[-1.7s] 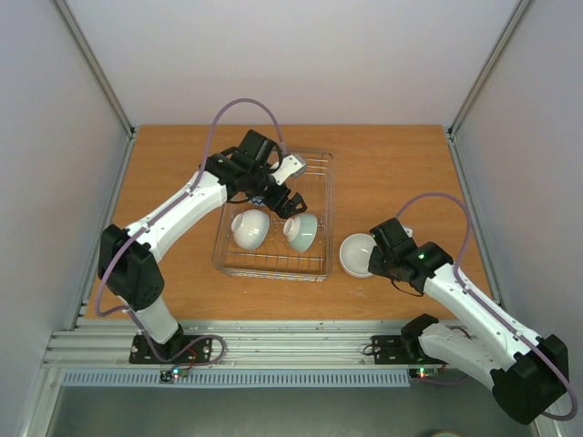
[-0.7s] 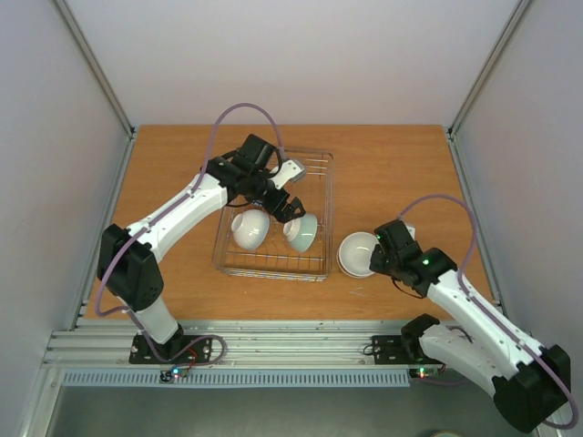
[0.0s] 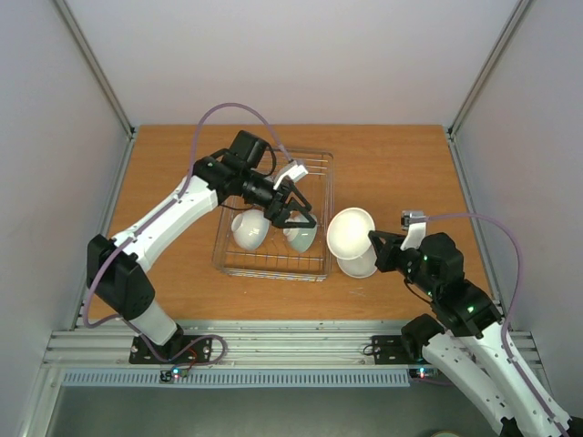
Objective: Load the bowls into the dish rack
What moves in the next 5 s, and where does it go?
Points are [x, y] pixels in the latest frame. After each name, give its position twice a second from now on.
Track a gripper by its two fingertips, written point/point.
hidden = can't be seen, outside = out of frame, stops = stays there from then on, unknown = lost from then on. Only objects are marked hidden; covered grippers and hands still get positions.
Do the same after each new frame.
orange bowl with white inside: [351, 233] [340, 236] [336, 236] [334, 235] [331, 233] [329, 235] [328, 230] [327, 226] [309, 165] hidden hidden
robot's left gripper: [311, 209]/[314, 225] [313, 217]/[312, 228] [316, 221]/[314, 227] [317, 222]/[315, 228] [318, 224]/[314, 228] [318, 229]/[315, 235] [315, 231]/[315, 235] [313, 226]/[317, 233] [294, 170]/[309, 186] [289, 175]/[299, 194] [289, 178]/[298, 197]
robot's right gripper: [367, 229]/[367, 229] [357, 230]/[357, 229] [352, 229]/[353, 229] [347, 227]/[348, 226] [345, 226]/[345, 225] [344, 227]/[345, 227] [345, 228]/[345, 227] [339, 232]/[353, 220] [347, 239]/[363, 225] [352, 247]/[368, 233] [353, 249]/[369, 235]

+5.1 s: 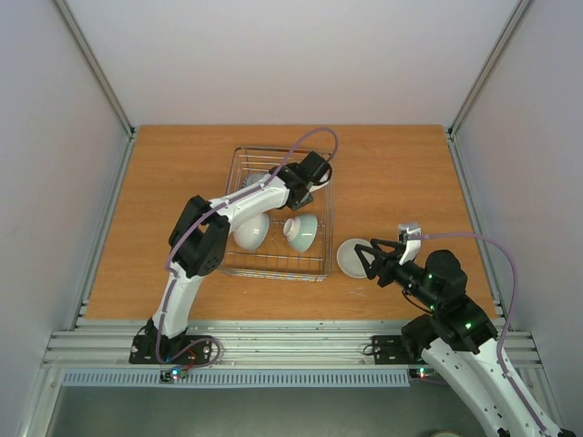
beige bowl with white inside: [356, 259] [356, 259] [356, 259] [356, 259] [356, 259] [353, 259] [356, 259] [356, 258] [355, 258] [357, 255] [369, 239]
robot's left gripper: [289, 180]/[298, 198] [291, 180]/[300, 199] [293, 183]/[305, 209] [301, 176]/[318, 201] [297, 179]/[316, 198] [301, 186]/[318, 203] [301, 187]/[318, 204] [301, 188]/[318, 206] [301, 190]/[318, 207] [301, 191]/[317, 209] [318, 211]/[327, 226]
robot's right gripper: [353, 249]/[369, 235] [352, 249]/[369, 235] [354, 249]/[370, 235] [368, 235]/[384, 231] [364, 253]/[375, 253] [358, 255]/[368, 255] [362, 257]/[370, 257] [367, 262]/[376, 262] [366, 261]/[370, 261] [369, 259]/[370, 259] [387, 235]/[388, 235]

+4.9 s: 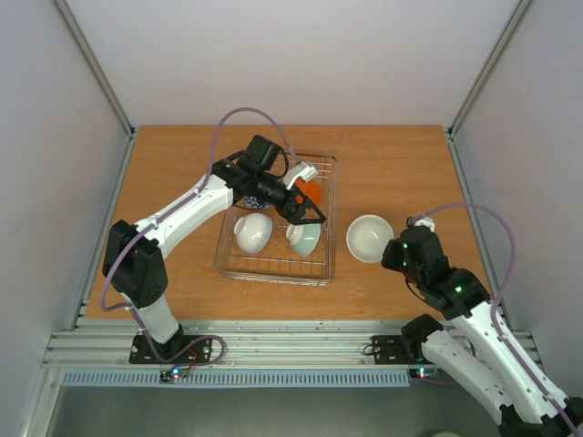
beige bowl with white inside: [370, 239] [363, 239] [356, 240] [350, 244] [348, 241] [327, 214] [295, 179] [291, 182] hidden hidden hidden
robot's left gripper: [314, 207]/[325, 222] [333, 228]/[336, 242] [334, 231]/[337, 243] [336, 237]/[336, 244] [335, 238]/[336, 244] [313, 211]/[325, 226] [281, 180]/[296, 200] [277, 186]/[290, 206] [276, 197]/[286, 218] [277, 194]/[286, 215] [277, 192]/[286, 213]
robot's right gripper: [385, 238]/[386, 238] [384, 231]/[386, 231] [370, 235]/[371, 235] [365, 238]/[366, 237] [366, 237]/[368, 236] [358, 237]/[372, 226] [357, 238]/[371, 228] [365, 235]/[366, 233] stops

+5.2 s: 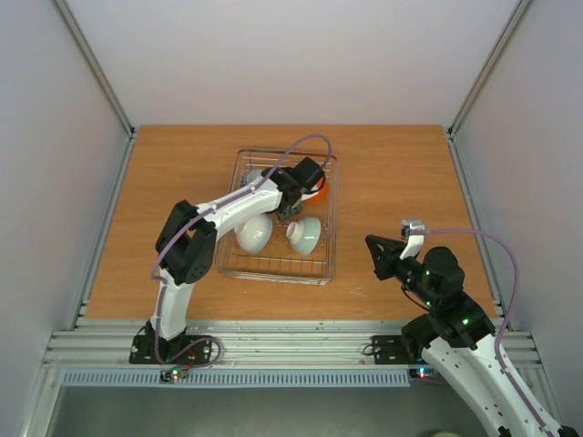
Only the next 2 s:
orange bowl with white inside: [310, 187] [317, 190] stops
wire dish rack: [280, 218] [283, 222] [285, 224] stops
pale green bowl: [303, 236] [308, 240] [309, 242] stops
robot's left gripper: [277, 192]/[286, 213] [281, 198]/[293, 225] [284, 200]/[297, 229] [285, 199]/[299, 228] [266, 171]/[289, 197]
robot's right gripper: [364, 235]/[366, 234] [365, 236]/[367, 235] [364, 236]/[366, 235] [359, 237]/[364, 233] [348, 228]/[363, 219]

